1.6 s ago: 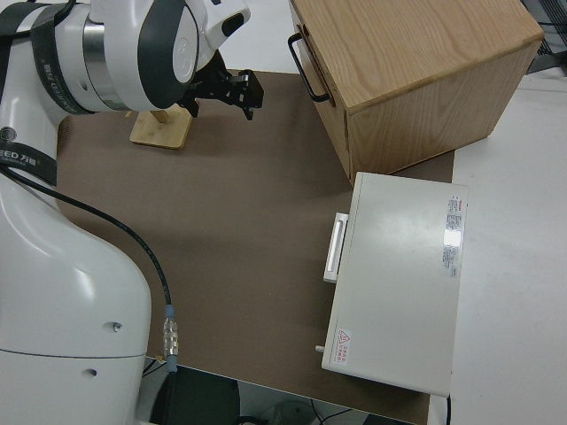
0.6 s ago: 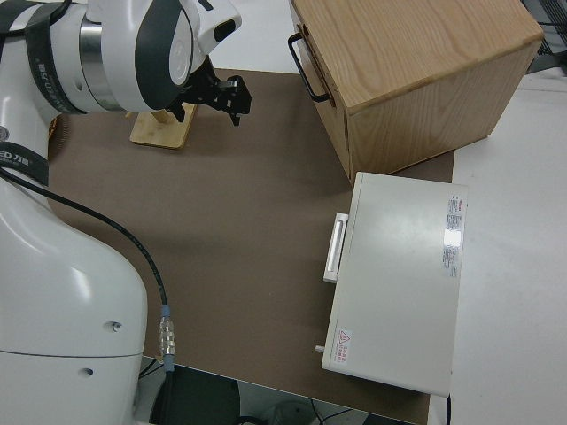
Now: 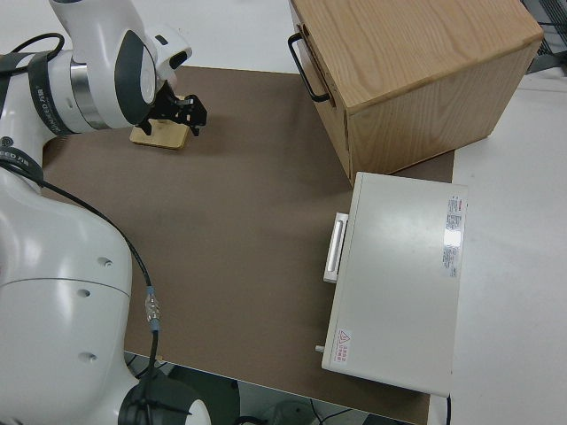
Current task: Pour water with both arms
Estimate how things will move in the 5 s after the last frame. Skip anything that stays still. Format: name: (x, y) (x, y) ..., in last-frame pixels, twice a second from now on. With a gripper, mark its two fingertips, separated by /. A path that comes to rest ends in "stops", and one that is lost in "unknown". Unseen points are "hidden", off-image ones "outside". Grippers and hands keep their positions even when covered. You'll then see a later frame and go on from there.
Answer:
pink mug: hidden hidden (159, 82) (159, 82) (159, 82) (159, 82) (159, 82) (158, 81) (158, 80) (165, 74) (172, 69)
robot's right gripper: (195, 132)/(152, 132) (184, 130)/(145, 133) (186, 107)/(152, 116) (185, 90)/(154, 98) (181, 89)/(160, 95) (178, 86)/(159, 91) (165, 84)/(155, 87) (167, 84)/(164, 84) (170, 79)/(167, 80) (174, 76)/(171, 77) (178, 72)/(175, 74)

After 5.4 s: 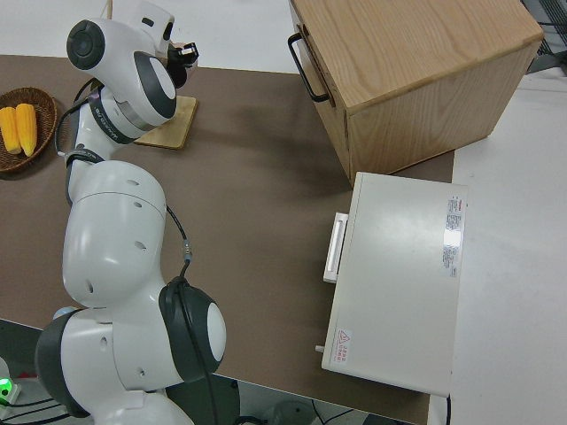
pink mug: (177, 65) (195, 58) (197, 90) (198, 125) (168, 150) (110, 169) (79, 179) (73, 182) (71, 185) stops
robot's right gripper: (188, 63)/(185, 64) (206, 56)/(203, 57) (224, 72)/(222, 73) (227, 116)/(224, 117) (175, 154)/(172, 154) (111, 175)/(108, 175) (91, 185)/(88, 184) (79, 186)/(76, 185) (75, 195)/(73, 194) (81, 192)/(69, 186) (87, 191)/(59, 178)

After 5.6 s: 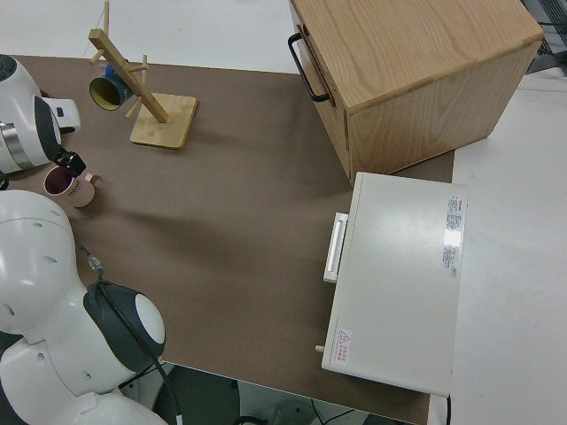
robot's left gripper: outside (3, 176)/outside (24, 192)/(3, 193) (36, 203)/(15, 204) (43, 208)/(23, 209) (43, 216)/(23, 217) (46, 220)/(26, 219) (44, 215)/(23, 213) (43, 214)/(21, 212) stops
robot's right gripper: (76, 175)/(43, 158) (113, 157)/(79, 138) (165, 155)/(129, 141) (201, 159)/(165, 150) (229, 154)/(191, 150) (245, 154)/(205, 152) (247, 150)/(207, 147) (257, 150)/(217, 146) (274, 150)/(233, 145) (272, 145)/(231, 139) (268, 121)/(225, 116)

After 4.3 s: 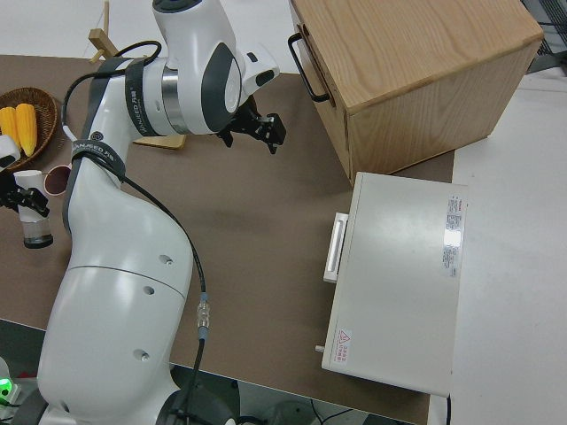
white water bottle: (34, 209) (30, 207) (26, 205) (23, 204) (21, 204) hidden hidden hidden hidden hidden hidden
robot's left gripper: (42, 216)/(21, 214) (40, 217)/(19, 215) (38, 215)/(16, 213) (36, 211)/(14, 210) (33, 211)/(11, 209) (18, 199)/outside outside outside outside outside outside
robot's right gripper: (273, 150)/(233, 144) (270, 134)/(228, 128) (265, 114)/(221, 108) stops

